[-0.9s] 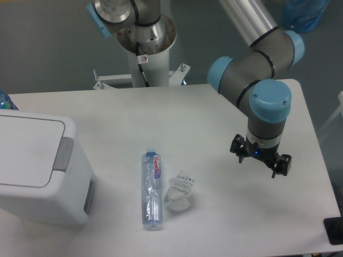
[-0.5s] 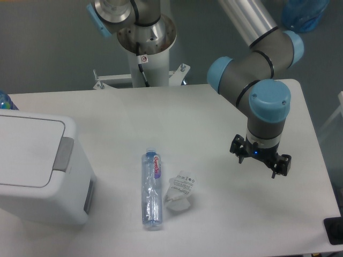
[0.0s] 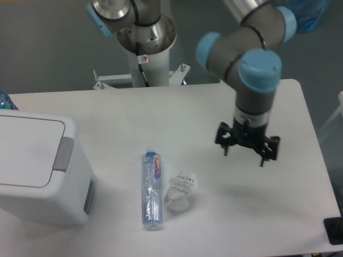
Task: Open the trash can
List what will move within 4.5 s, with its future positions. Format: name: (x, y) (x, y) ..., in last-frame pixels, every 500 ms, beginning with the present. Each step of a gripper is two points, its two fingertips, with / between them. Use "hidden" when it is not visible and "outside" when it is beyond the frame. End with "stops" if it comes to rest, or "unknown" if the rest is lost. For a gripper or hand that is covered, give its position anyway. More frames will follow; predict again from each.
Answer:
white trash can lid: (29, 151) (29, 151) (29, 151) (29, 151) (29, 151) (26, 148) (24, 145) hidden hidden hidden
gripper: (263, 164)/(230, 154) (206, 145)/(168, 141) (148, 148)/(106, 138) (122, 167)/(80, 155) (107, 171)/(67, 157) (103, 172)/(64, 159) (104, 172)/(65, 158) (103, 170)/(63, 156) (152, 172)/(110, 165) (219, 190)/(182, 184)

